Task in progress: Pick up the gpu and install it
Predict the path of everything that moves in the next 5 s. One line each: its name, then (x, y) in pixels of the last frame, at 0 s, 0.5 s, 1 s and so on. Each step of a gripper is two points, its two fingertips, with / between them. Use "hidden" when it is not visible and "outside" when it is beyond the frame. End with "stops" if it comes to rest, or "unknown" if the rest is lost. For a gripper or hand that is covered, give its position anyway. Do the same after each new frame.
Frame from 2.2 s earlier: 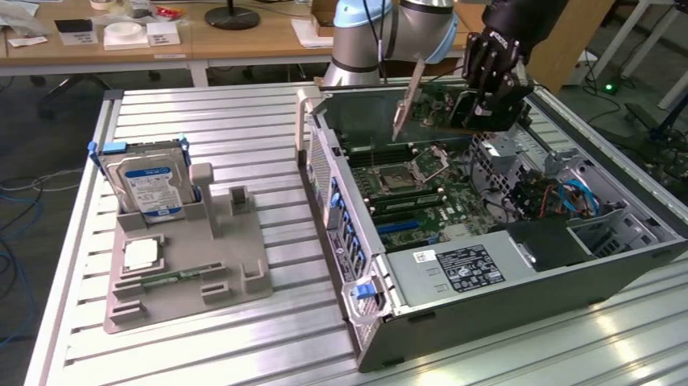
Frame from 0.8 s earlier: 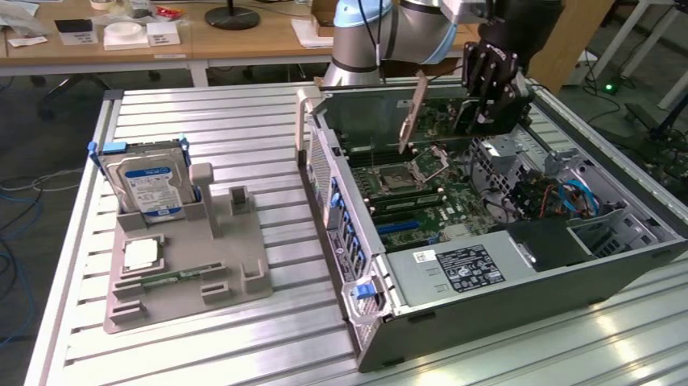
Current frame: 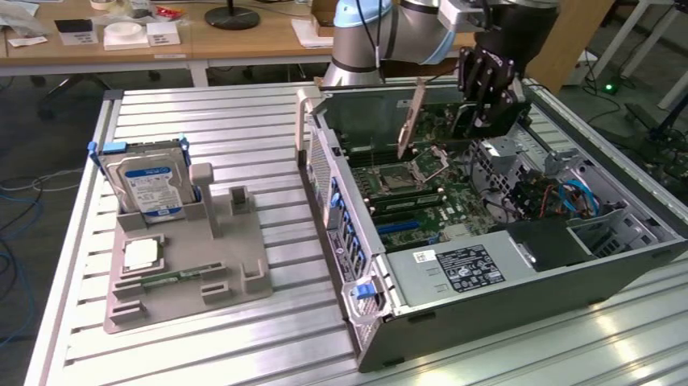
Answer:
green graphics card: (461, 119) (458, 124) (455, 128) (452, 133) (449, 138) (448, 142) (447, 146) (446, 150) (444, 153) (442, 157) (440, 160)
gripper: (464, 128)/(470, 136) (460, 130)/(466, 139) (457, 134)/(462, 143) (455, 140)/(461, 149) (454, 143)/(460, 152) (452, 148)/(458, 157) (452, 154)/(457, 162) (450, 158)/(456, 167) (448, 161)/(453, 170) (447, 162)/(452, 171) (442, 166)/(448, 175)

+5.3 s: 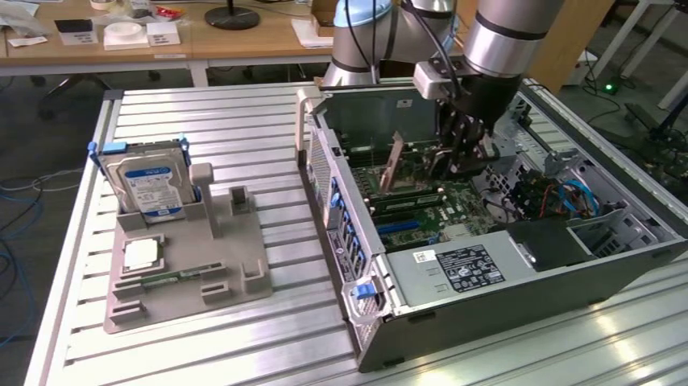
green graphics card: (439, 162) (432, 168) (426, 174) (422, 179) (418, 182) (414, 186) (410, 191) (408, 194) (405, 198) stops
gripper: (442, 170)/(447, 179) (436, 175)/(441, 184) (429, 180)/(434, 189) (425, 184)/(430, 193) (423, 188)/(428, 197) (419, 192)/(424, 202) (415, 197)/(419, 206) (413, 201)/(418, 210) (410, 205)/(415, 214) stops

